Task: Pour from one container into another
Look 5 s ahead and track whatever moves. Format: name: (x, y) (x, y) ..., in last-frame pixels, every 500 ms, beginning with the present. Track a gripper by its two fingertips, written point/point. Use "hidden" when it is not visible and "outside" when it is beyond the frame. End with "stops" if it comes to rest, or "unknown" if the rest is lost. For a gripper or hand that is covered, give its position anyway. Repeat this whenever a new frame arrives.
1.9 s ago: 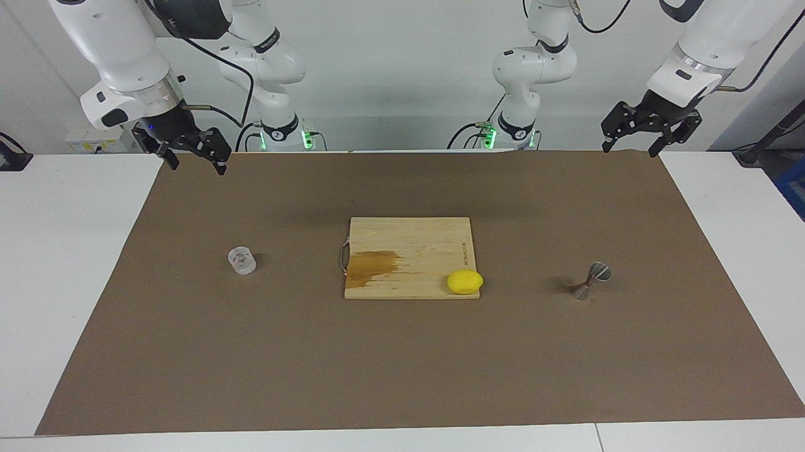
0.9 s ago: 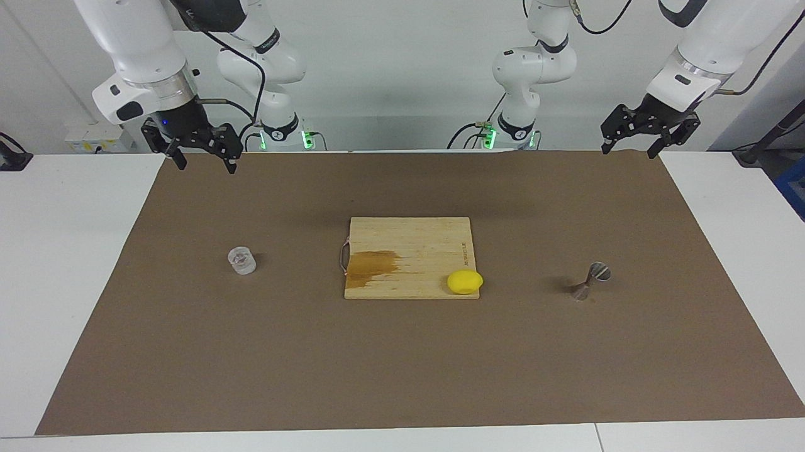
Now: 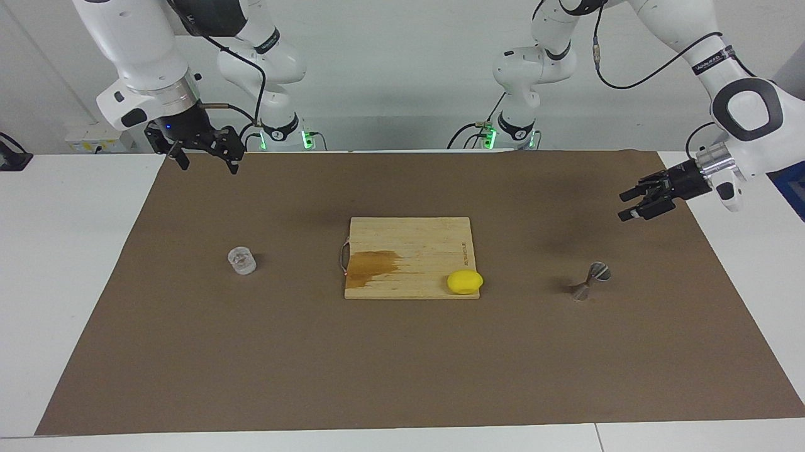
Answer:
metal jigger: (591, 281) (591, 281) (591, 281) (591, 281) (591, 281) (591, 281) (591, 281) (588, 281) (548, 270) (455, 255) (390, 249)
robot's left gripper: (621, 216)/(623, 198) (640, 247)/(614, 218) (642, 269)/(609, 242) (623, 276)/(590, 251) (618, 281)/(586, 258) (613, 282)/(584, 261) (606, 281)/(587, 268) (599, 280)/(581, 267) (559, 266)/(544, 249) (458, 251)/(446, 233) (394, 251)/(384, 234)
robot's right gripper: (188, 166)/(233, 170) (188, 166)/(233, 170) (188, 166)/(233, 170) (188, 166)/(233, 170) (188, 166)/(233, 170) (188, 166)/(233, 170) (188, 166)/(233, 170) (187, 166)/(233, 170) (186, 167)/(229, 174) (189, 178)/(214, 196) (203, 206)/(210, 234)

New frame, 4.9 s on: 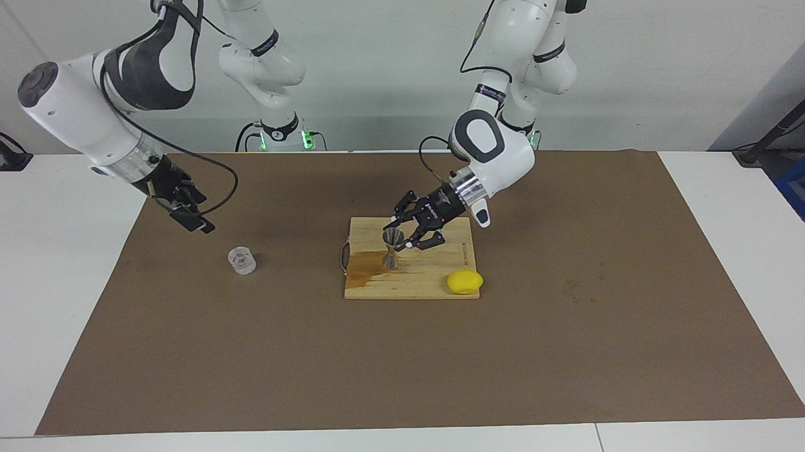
small clear glass: (241, 260) (241, 260) (241, 260) (241, 260) (241, 260) (242, 260) (244, 260) (260, 256) (290, 250) (332, 241) (352, 236)
robot's left gripper: (397, 250)/(387, 233) (380, 255)/(372, 239) (378, 256)/(370, 240) (378, 256)/(371, 240) (378, 257)/(370, 239) (383, 259)/(369, 230) (384, 240)/(369, 209) (443, 253)/(426, 227) (497, 255)/(492, 239) (573, 237)/(586, 220) (620, 223)/(646, 208)
robot's right gripper: (203, 202)/(211, 229) (213, 235)/(208, 267) (227, 237)/(220, 268) (230, 242)/(223, 271) (240, 244)/(235, 274) (247, 246)/(243, 275) (249, 255)/(246, 270) (267, 251)/(264, 269) (299, 244)/(296, 263) (332, 239)/(331, 257) (353, 235)/(352, 252)

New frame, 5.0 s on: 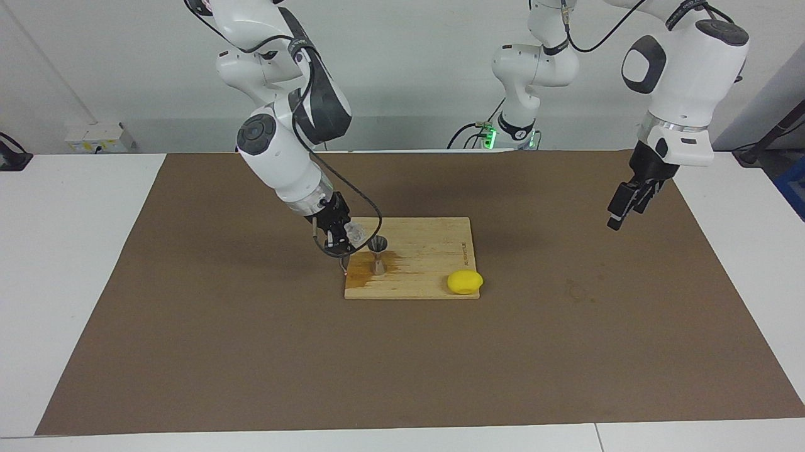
small clear glass: (352, 236) (355, 238) (356, 241) (356, 242) (356, 242) (357, 242) (357, 242) (356, 242) (356, 241) (340, 244) (268, 258)
robot's left gripper: (620, 222)/(646, 208) (601, 194)/(639, 190) (604, 157)/(644, 155) (612, 159)/(652, 156) (609, 162)/(649, 159) stops
robot's right gripper: (353, 235)/(352, 252) (348, 240)/(348, 257) (354, 238)/(354, 255) (356, 237)/(359, 253) (357, 238)/(361, 252) (359, 237)/(364, 251) (361, 236)/(365, 251) (361, 236)/(363, 251) (357, 238)/(357, 255) (328, 247)/(326, 265) (273, 254)/(270, 271)

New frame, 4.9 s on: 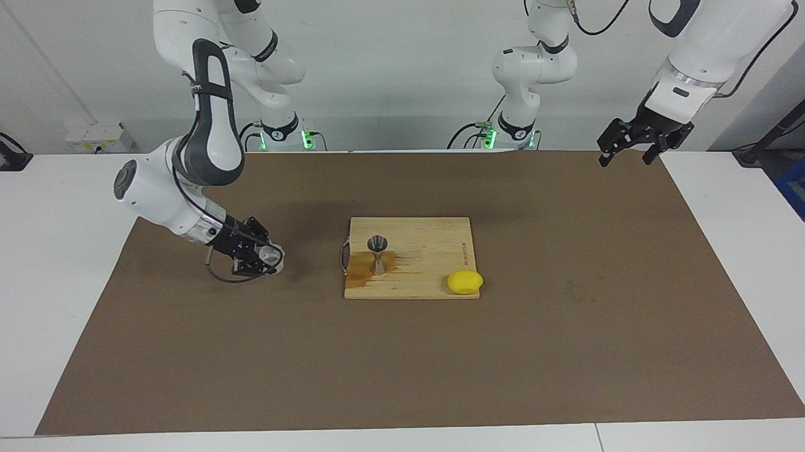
small clear glass: (270, 257) (251, 259) stops
robot's right gripper: (276, 254)/(274, 271) (256, 255)/(254, 271) (254, 257)/(252, 273) (260, 255)/(258, 271) (258, 246)/(254, 275) (242, 240)/(236, 269) (243, 231)/(256, 254) (234, 225)/(269, 233) (187, 172)/(231, 179) (170, 160)/(216, 164) (177, 159)/(223, 162)

